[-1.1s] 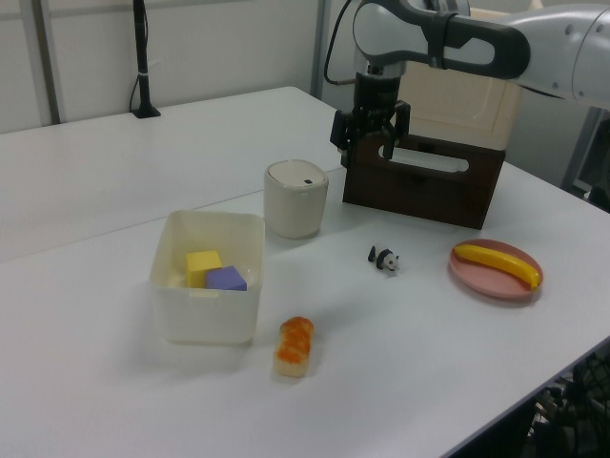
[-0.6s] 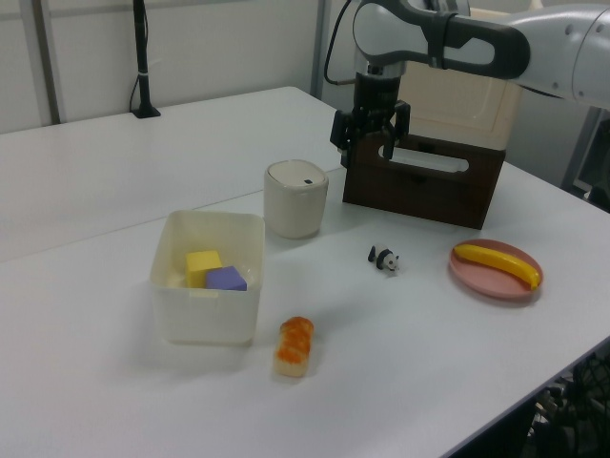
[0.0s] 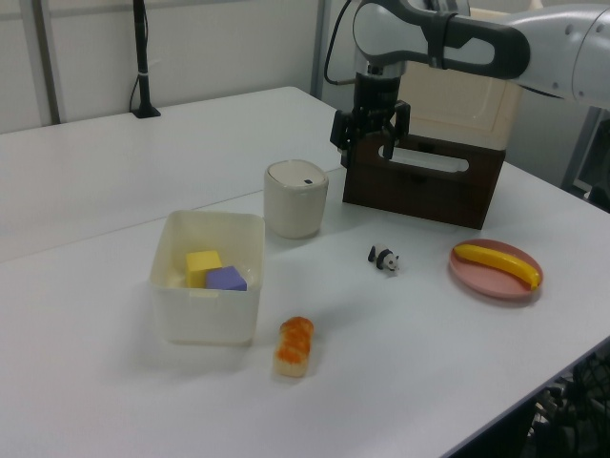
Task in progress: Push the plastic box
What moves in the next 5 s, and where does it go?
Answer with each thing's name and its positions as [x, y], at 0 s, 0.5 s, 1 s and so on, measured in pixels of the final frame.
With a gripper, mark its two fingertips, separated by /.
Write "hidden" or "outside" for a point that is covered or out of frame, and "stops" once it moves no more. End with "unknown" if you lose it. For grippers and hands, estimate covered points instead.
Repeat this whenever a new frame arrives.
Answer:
translucent plastic box: [209, 277] [209, 277] [209, 277] [209, 277] [209, 277] [209, 277] [206, 276] [191, 275] [175, 274] stops
yellow cube: [204, 269] [204, 269] [204, 269] [204, 269] [204, 269] [204, 269] [203, 269] [192, 268] [176, 267] stops
purple cube: [226, 284] [226, 284] [226, 284] [226, 284] [226, 284] [226, 284] [224, 284] [211, 284] [195, 283] stops
gripper: [387, 157]/[348, 165] [388, 157]/[348, 166] [387, 160]/[348, 169] [385, 161]/[347, 172] [351, 187]/[337, 208] [320, 221]/[316, 244] [280, 250]/[278, 276] [261, 253]/[256, 281] [239, 249]/[233, 279] [276, 212]/[263, 238] [366, 157]/[334, 171]

